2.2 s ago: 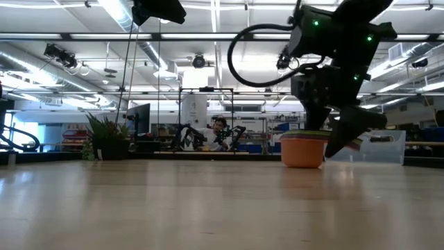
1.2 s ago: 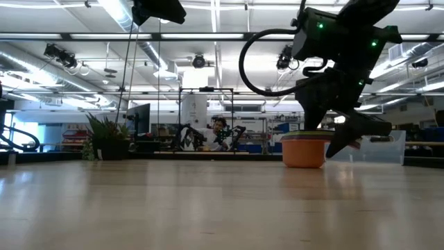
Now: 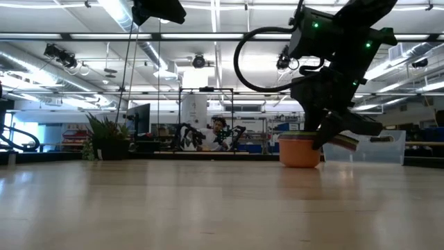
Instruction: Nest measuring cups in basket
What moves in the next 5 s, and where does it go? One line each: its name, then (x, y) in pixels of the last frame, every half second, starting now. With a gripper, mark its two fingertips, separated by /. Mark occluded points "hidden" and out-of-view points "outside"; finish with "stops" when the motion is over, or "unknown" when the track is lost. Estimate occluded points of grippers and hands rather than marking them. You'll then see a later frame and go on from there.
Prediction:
stack of colorful measuring cups: (309, 147) (307, 147) (305, 141) (304, 131) (310, 130) (312, 133) (312, 135) (313, 137) stops
robot's right gripper: (315, 149)/(307, 141) (312, 146)/(304, 139) (310, 141)/(303, 134) (307, 129)/(301, 123) (314, 127)/(307, 122) (317, 131)/(310, 126) (317, 131)/(310, 127) (317, 132)/(311, 128) stops

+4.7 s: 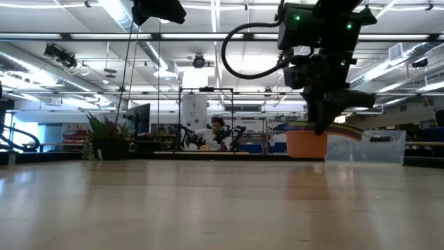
stack of colorful measuring cups: (314, 138) (315, 138) (316, 140) (313, 126) (312, 118) (316, 120) (319, 120) (319, 116) (320, 113) (329, 110) (348, 113)
robot's right gripper: (318, 133)/(312, 129) (317, 134)/(312, 130) (318, 135)/(313, 131) (303, 115)/(300, 112) (310, 113)/(307, 110) (312, 115)/(311, 112) (316, 116)/(315, 114) (326, 118)/(326, 116) (323, 114)/(324, 112) (325, 104)/(325, 102) (343, 104)/(345, 102)

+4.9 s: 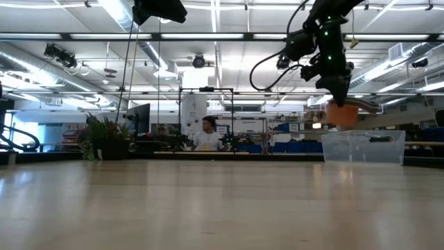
stack of colorful measuring cups: (347, 110) (351, 121) (356, 131) (362, 140) (368, 148) stops
robot's left gripper: (185, 19)/(187, 14) (185, 19)/(187, 14) (185, 19)/(187, 14) (185, 20)/(187, 15) (185, 34)/(188, 31) (183, 43)/(187, 40) (183, 43)/(187, 40) (183, 43)/(187, 40) (183, 43)/(187, 40) (184, 43)/(187, 40) (172, 28)/(175, 25)
robot's right gripper: (341, 104)/(342, 101) (353, 111)/(355, 109) (349, 125)/(352, 122) (355, 136)/(359, 134) (359, 139)/(362, 137) (355, 140)/(358, 138) (355, 140)/(358, 138) (355, 141)/(360, 137) (360, 140)/(364, 135) (348, 112)/(354, 111) (326, 36)/(332, 44)

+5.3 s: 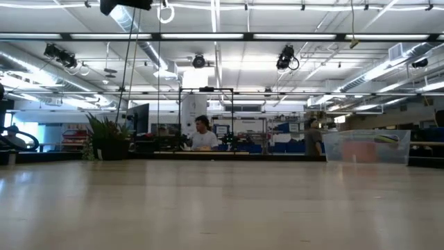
robot's left gripper: (153, 9)/(155, 4) outside outside outside outside outside (108, 14)/(104, 8) (111, 28)/(107, 22) (113, 28)/(109, 22) (113, 27)/(110, 22) (114, 44)/(111, 41)
robot's right gripper: outside outside outside outside outside outside outside (379, 19)/(375, 30) (356, 48)/(358, 55) (350, 73)/(352, 79) (344, 84)/(346, 89)

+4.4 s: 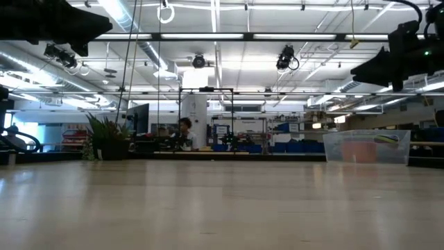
robot's left gripper: (113, 25)/(109, 21) (114, 39)/(111, 35) (123, 68)/(120, 65) (114, 56)/(108, 52) (106, 52)/(98, 47) (104, 48)/(96, 42) (94, 40)/(83, 35) stops
robot's right gripper: (351, 70)/(354, 76) (345, 86)/(347, 91) (342, 81)/(341, 87) (346, 72)/(339, 80) (362, 68)/(350, 81) (373, 49)/(355, 64) (404, 31)/(375, 44) stops

